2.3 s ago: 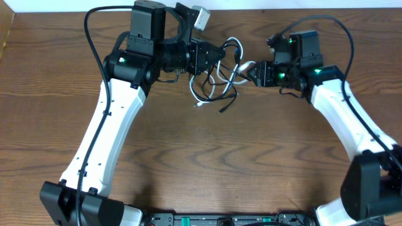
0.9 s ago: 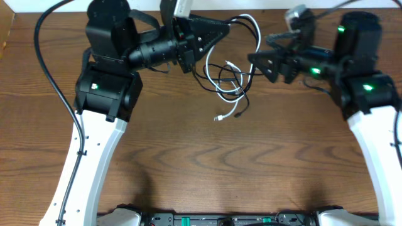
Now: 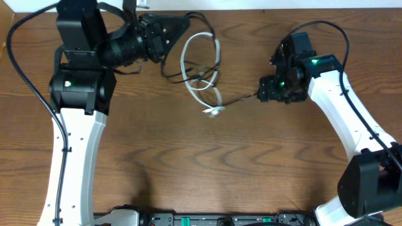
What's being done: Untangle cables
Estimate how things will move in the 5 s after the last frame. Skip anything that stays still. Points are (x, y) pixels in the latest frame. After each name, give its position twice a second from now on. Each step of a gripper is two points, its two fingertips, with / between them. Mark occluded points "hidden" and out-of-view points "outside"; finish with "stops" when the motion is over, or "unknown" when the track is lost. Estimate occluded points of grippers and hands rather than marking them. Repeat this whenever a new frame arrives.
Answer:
white cable: (201, 70) (188, 77) (194, 99) (202, 102) (205, 104) stops
long black cable: (201, 64) (187, 100) (174, 119) (180, 122) (182, 122) stops
short black cable: (192, 63) (180, 80) (187, 99) (198, 101) (202, 102) stops
robot's left gripper: (186, 23)/(187, 23) (177, 45)/(177, 45) (190, 70)/(191, 70) (207, 76)/(208, 77) (207, 76)/(208, 77) (207, 78)/(208, 79) (203, 77)/(204, 77) stops
robot's right gripper: (259, 95)/(279, 96) (248, 92)/(265, 89) (239, 84)/(257, 80) (235, 84)/(258, 79) stops

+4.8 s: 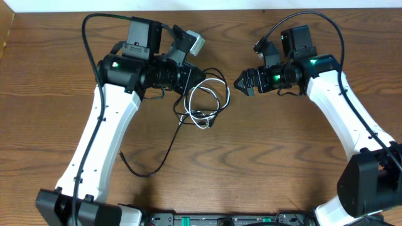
robot's left gripper: (203, 77)/(204, 77) (203, 84)/(204, 84) (202, 89)/(203, 90) (202, 89)/(203, 90) (204, 94)/(205, 94) (199, 93)/(211, 100) (191, 79)/(212, 94) (185, 76)/(211, 92) (190, 78)/(214, 90) (186, 87)/(209, 96) (179, 100)/(194, 103)

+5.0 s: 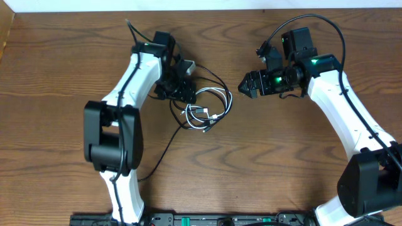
white cable: (207, 110) (207, 110) (207, 109) (198, 98) (194, 83) (201, 71) (199, 46) (173, 34) (210, 43) (223, 60) (207, 71)
long black cable: (181, 126) (181, 126) (181, 126) (176, 122) (187, 114) (214, 104) (223, 95) (227, 98) stops
short black cable: (203, 106) (203, 106) (203, 106) (193, 97) (197, 91) (223, 93) (233, 88) (238, 86) stops
robot's left gripper: (179, 100)/(194, 103) (183, 104)/(192, 105) (191, 106)/(191, 106) (190, 72)/(191, 72) (186, 17)/(187, 18) outside outside outside outside outside (215, 1)/(216, 1)
robot's right gripper: (239, 88)/(261, 85) (240, 88)/(261, 85) (240, 88)/(261, 85) (237, 84)/(257, 81) (229, 78)/(245, 74) (241, 69)/(255, 65) (247, 62)/(260, 57) (232, 62)/(243, 46) (225, 69)/(230, 43) (218, 82)/(215, 65) (216, 78)/(216, 58)

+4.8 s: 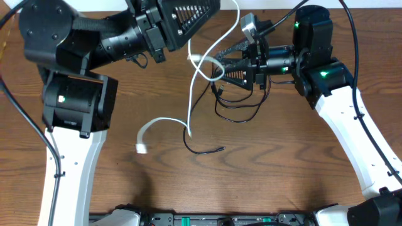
white cable: (195, 74) (226, 66) (222, 68) (209, 72) (230, 70) (215, 77) (219, 70) (232, 65) (282, 63) (333, 60) (373, 57)
robot's left gripper: outside/(216, 0) (216, 1)/(216, 2) (216, 3)/(217, 3) (216, 3)/(217, 3) (216, 6)/(217, 6) (222, 23)/(222, 23) (223, 16)/(224, 17) (213, 20)/(214, 20) (169, 48)/(196, 46) (161, 60)/(190, 58) (161, 60)/(190, 58)
robot's right gripper: (216, 74)/(216, 60) (219, 84)/(214, 58) (231, 77)/(224, 52) (220, 86)/(210, 61) (210, 80)/(209, 77) (221, 75)/(222, 64) (215, 89)/(213, 77) (219, 72)/(219, 72) (325, 10)/(325, 10) (389, 17)/(389, 17) (376, 44)/(392, 53)

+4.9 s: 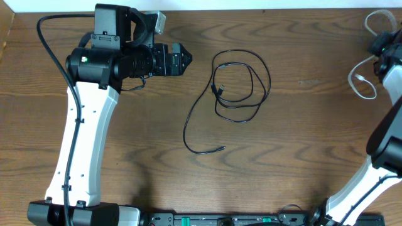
white cable: (373, 58) (370, 56) (367, 54) hidden (367, 54) (367, 54) (367, 54) (369, 53) (370, 51) (370, 50) (366, 51)
long black cable: (228, 100) (228, 100) (228, 100) (228, 100) (228, 100) (227, 99) (227, 84) (227, 73) (226, 71) (224, 73) (278, 50)
short black cable: (239, 85) (239, 85) (239, 85) (239, 85) (239, 85) (239, 85) (238, 85) (235, 86) (232, 86) (231, 86) (252, 78)
robot's left gripper: (161, 60)/(190, 58) (161, 60)/(190, 58) (183, 70)/(210, 78) (191, 77)/(211, 84) (198, 84)/(212, 88) (203, 88)/(209, 90) (201, 84)/(202, 84) (218, 35)/(219, 36) (216, 31)/(217, 32) (215, 33)/(217, 34) (205, 36)/(227, 51)
robot's right gripper: (387, 39)/(392, 41) (369, 51)/(393, 71) (330, 35)/(353, 49) (296, 48)/(320, 55) (291, 54)/(316, 59) (291, 54)/(317, 59) (290, 54)/(314, 59) (276, 56)/(293, 51) (267, 66)/(273, 49) (242, 55)/(242, 55) (343, 8)/(343, 8)

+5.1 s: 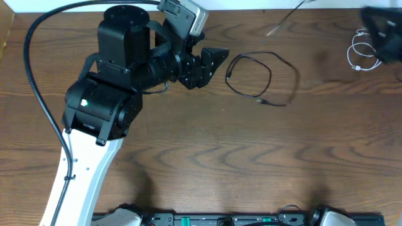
long black cable: (292, 44) (362, 88) (384, 81) (385, 71) (383, 71) stops
short black cable: (258, 77) (265, 78) stops
robot's left gripper: (203, 38)/(226, 52) (202, 41)/(226, 54) (206, 43)/(229, 54) (204, 44)/(228, 56) (209, 55)/(228, 65) (201, 62)/(220, 71) (206, 57)/(224, 67) (213, 63)/(229, 73) (215, 65)/(230, 73) (231, 68)/(244, 77) (235, 66)/(244, 72)
robot's right gripper: (367, 13)/(367, 13) outside outside outside (344, 38)/(365, 58) (310, 47)/(335, 60) (299, 52)/(325, 64) stops

